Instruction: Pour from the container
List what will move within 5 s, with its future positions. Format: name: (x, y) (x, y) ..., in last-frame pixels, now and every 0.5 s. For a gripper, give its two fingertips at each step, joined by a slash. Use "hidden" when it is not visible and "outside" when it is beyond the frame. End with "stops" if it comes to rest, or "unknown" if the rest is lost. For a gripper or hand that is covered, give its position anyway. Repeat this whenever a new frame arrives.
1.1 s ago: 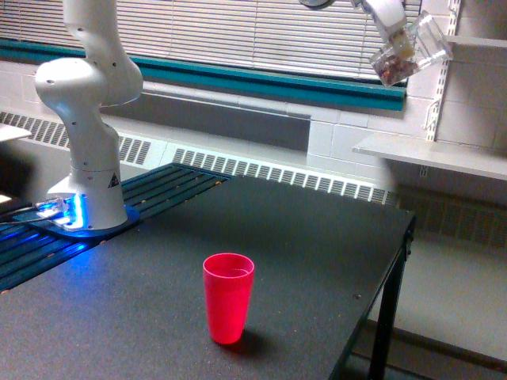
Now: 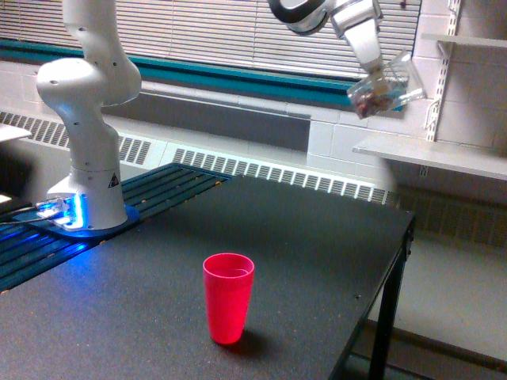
clear plastic container: (387, 86) (359, 107) (338, 123) (323, 133) (299, 155) (272, 176) (253, 186) (236, 192) (225, 205) (213, 213) (201, 216)
wrapped candy: (372, 106) (346, 125) (326, 141) (311, 150) (284, 172) (259, 189) (241, 198) (223, 203) (213, 213) (202, 218) (192, 221)
wrapped candy: (366, 108) (338, 127) (318, 142) (303, 151) (277, 173) (251, 189) (233, 197) (215, 201) (204, 210) (193, 214) (184, 215)
wrapped candy: (362, 104) (334, 125) (313, 141) (298, 150) (273, 170) (246, 187) (228, 194) (211, 198) (200, 207) (189, 211) (179, 211)
gripper: (384, 94)/(384, 94) (355, 116)/(355, 116) (333, 132)/(334, 132) (317, 142)/(319, 142) (294, 162)/(296, 162) (267, 181)/(270, 180) (247, 190)/(250, 190) (230, 197)/(234, 196) (219, 207)/(223, 207) (206, 216)/(210, 215) (194, 217)/(197, 217)

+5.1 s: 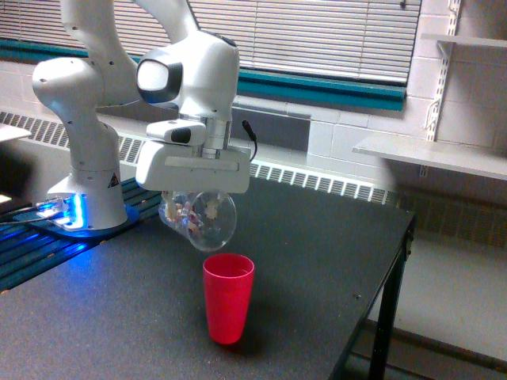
clear plastic container: (199, 217) (198, 216) (196, 216) (195, 218) (195, 218) (193, 223) (196, 224) (195, 221) (193, 208) (194, 194) (193, 194)
wrapped candy: (190, 222) (191, 222) (189, 222) (188, 223) (188, 224) (185, 228) (188, 228) (190, 230) (203, 233) (238, 291) (273, 376)
wrapped candy: (182, 215) (183, 214) (182, 214) (182, 214) (183, 215) (182, 218) (185, 219) (185, 218) (185, 211) (208, 248) (247, 332)
wrapped candy: (177, 211) (178, 210) (177, 210) (177, 210) (177, 211) (177, 215) (179, 215) (178, 215) (176, 209) (191, 210) (219, 283)
gripper: (192, 217)/(196, 217) (191, 216)/(195, 216) (190, 216)/(194, 216) (189, 217)/(192, 217) (189, 218)/(192, 218) (187, 222)/(190, 222) (191, 224)/(194, 224) (190, 221)/(193, 221) (185, 212)/(188, 212) (189, 192)/(192, 193) (188, 196)/(191, 196)

